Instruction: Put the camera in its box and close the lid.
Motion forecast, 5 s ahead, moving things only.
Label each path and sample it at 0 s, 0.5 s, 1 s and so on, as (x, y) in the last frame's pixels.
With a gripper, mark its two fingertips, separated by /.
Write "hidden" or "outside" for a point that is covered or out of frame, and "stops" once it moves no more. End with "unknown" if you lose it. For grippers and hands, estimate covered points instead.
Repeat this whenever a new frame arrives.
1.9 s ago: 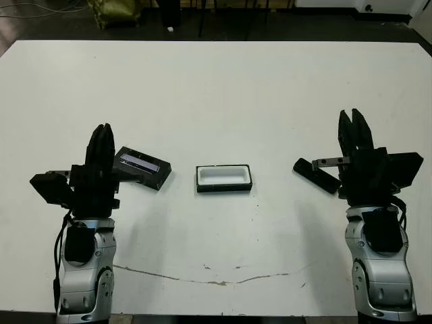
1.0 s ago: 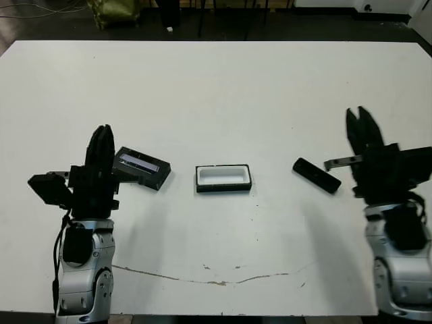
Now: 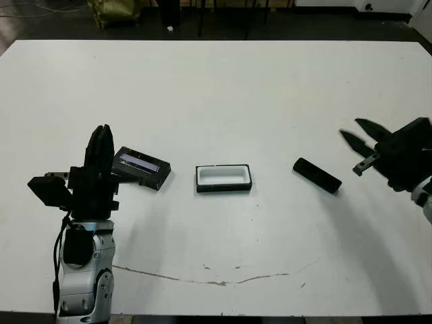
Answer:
slim black camera: (317, 176) (317, 176) (317, 176) (317, 176) (317, 176) (317, 176) (317, 176) (317, 176) (318, 175) (321, 166) (307, 138)
right gripper: (340, 130)/(355, 119) (314, 157)/(348, 124) (310, 171)/(343, 128) (306, 177)/(337, 138) (304, 182)/(334, 146) (304, 186)/(333, 151) (303, 186)/(329, 155) (310, 184)/(326, 164) (315, 183)/(325, 167) (317, 174)/(328, 158) (305, 147)/(313, 131)

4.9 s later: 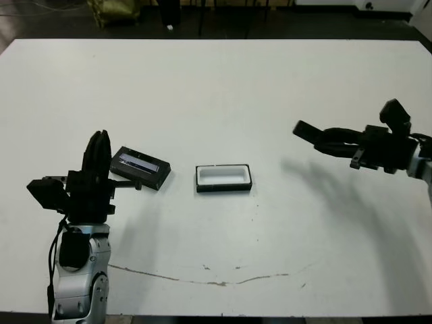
slim black camera: (317, 137) (267, 141) (234, 147) (226, 155) (226, 163) (225, 166) (224, 169) (223, 171) (223, 173) stops
left gripper: (99, 131)/(105, 130) (100, 133)/(106, 132) (101, 133)/(107, 132) (101, 133)/(108, 132) (102, 134)/(109, 133) (104, 135)/(110, 133) (105, 135)/(111, 134) stops
right gripper: (314, 146)/(323, 131) (268, 150)/(272, 132) (237, 156)/(238, 136) (230, 164)/(231, 144) (230, 171)/(230, 152) (229, 174)/(229, 155) (227, 175)/(227, 157) (226, 177)/(225, 159) (227, 180)/(226, 161) (226, 179)/(223, 162) (225, 180)/(222, 161)

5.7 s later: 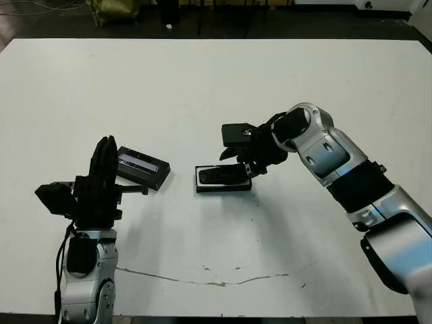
black box lid with label: (138, 168) (138, 168) (138, 168) (138, 168) (138, 168) (138, 168) (138, 168) (138, 169) (138, 170) (137, 172) (132, 176)
left gripper: (105, 137)/(111, 136) (105, 137)/(111, 136) (105, 137)/(111, 135) (105, 136)/(111, 135) (101, 107)/(109, 108) (169, 74)/(173, 82) (176, 105)/(176, 114) (178, 129)/(176, 139) (171, 144)/(169, 152) (165, 159)/(162, 164) (156, 169)/(153, 173)
right gripper: (224, 182)/(219, 159) (225, 198)/(217, 151) (235, 165)/(240, 125) (245, 132)/(263, 99) (315, 138)/(323, 132) (330, 140)/(339, 137) (335, 140)/(344, 137) (337, 141)/(346, 138) (337, 143)/(346, 141) (337, 146)/(346, 143) (339, 149)/(347, 146)

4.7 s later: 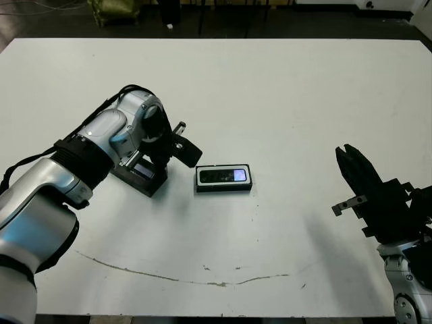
black box lid with label: (137, 172) (128, 178) (118, 185) (110, 195) (107, 201) (103, 202) (94, 203) (86, 204) (82, 204) stops
left gripper: (162, 165)/(159, 169) (149, 169)/(146, 173) (134, 172)/(131, 176) (132, 189)/(128, 193) (141, 202)/(137, 206) (143, 207)/(139, 211) (126, 213)/(121, 217) (109, 223)/(104, 227) (129, 189)/(126, 194) (145, 131)/(163, 142) (78, 153)/(134, 171)
right gripper: (337, 147)/(346, 144) (341, 150)/(349, 147) (345, 151)/(353, 148) (345, 151)/(353, 149) (345, 152)/(354, 150) (347, 152)/(355, 149) (348, 152)/(356, 150) (349, 152)/(357, 150) (348, 151)/(356, 148) (345, 150)/(353, 148) (341, 152)/(348, 149)

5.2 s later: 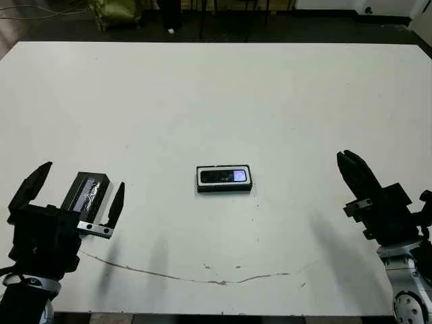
black box lid with label: (80, 204) (80, 204) (80, 204) (80, 204) (82, 203) (87, 203) (107, 186) (135, 159) (163, 132) (192, 146) (192, 155)
left gripper: (51, 162)/(123, 182) (53, 175)/(116, 194) (54, 188)/(109, 206) (57, 199)/(108, 213) (61, 207)/(112, 218) (64, 209)/(107, 217) (82, 191)/(119, 203) (110, 158)/(142, 181) (138, 126)/(165, 159) (171, 138)/(190, 169) (172, 147)/(189, 178)
right gripper: (339, 153)/(346, 150) (338, 154)/(345, 151) (337, 155)/(344, 153) (337, 155)/(344, 153) (337, 155)/(345, 153) (338, 155)/(346, 153) (338, 157)/(346, 154) (337, 159)/(344, 157) (335, 161)/(343, 159) (332, 161)/(340, 159) (330, 163)/(337, 161)

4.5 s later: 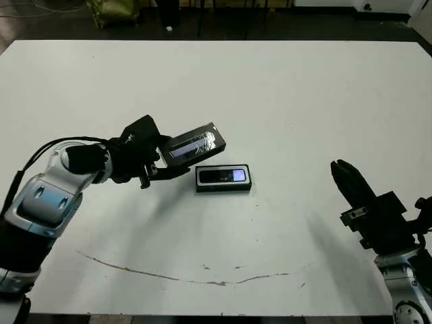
black box lid with label: (192, 146) (192, 155) (196, 148) (203, 151) (209, 153) (210, 157) (208, 164) (207, 168) (211, 171) (216, 175) (214, 173)
left gripper: (171, 138)/(190, 169) (172, 147)/(189, 178) (175, 140)/(193, 170) (183, 143)/(196, 174) (189, 144)/(201, 177) (191, 147)/(201, 180) (190, 152)/(199, 184) (190, 156)/(198, 187) (195, 158)/(201, 190) stops

